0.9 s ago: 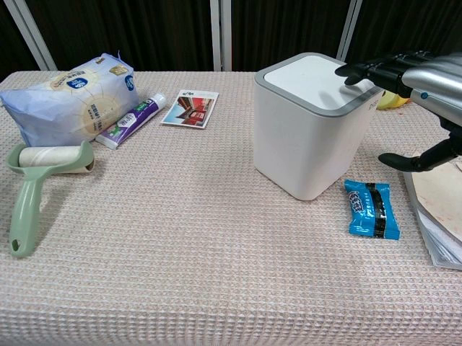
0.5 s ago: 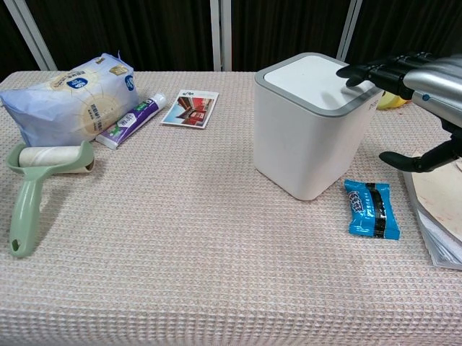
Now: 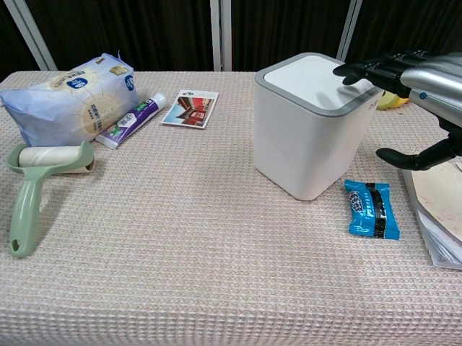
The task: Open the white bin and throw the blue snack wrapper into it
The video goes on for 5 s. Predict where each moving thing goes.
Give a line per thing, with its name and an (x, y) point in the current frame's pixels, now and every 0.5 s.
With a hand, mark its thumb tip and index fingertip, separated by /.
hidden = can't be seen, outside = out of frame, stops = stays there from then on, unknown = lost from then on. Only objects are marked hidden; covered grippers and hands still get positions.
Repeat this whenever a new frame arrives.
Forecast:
white bin lid: (318, 82) (317, 84) (300, 60) (288, 41) stops
blue snack wrapper: (372, 210) (372, 210) (372, 210) (372, 210) (372, 210) (372, 210) (372, 209) (385, 207) (420, 122) (369, 57) hidden
black and silver robot hand: (377, 152)/(334, 71) (370, 157)/(327, 76) (392, 125)/(378, 36) (412, 119)/(412, 28) (417, 207)/(376, 132) (385, 230)/(344, 164) (373, 236)/(336, 180) (373, 219)/(367, 203) (407, 136)/(404, 115) (356, 70)/(355, 44) (350, 91)/(338, 11)

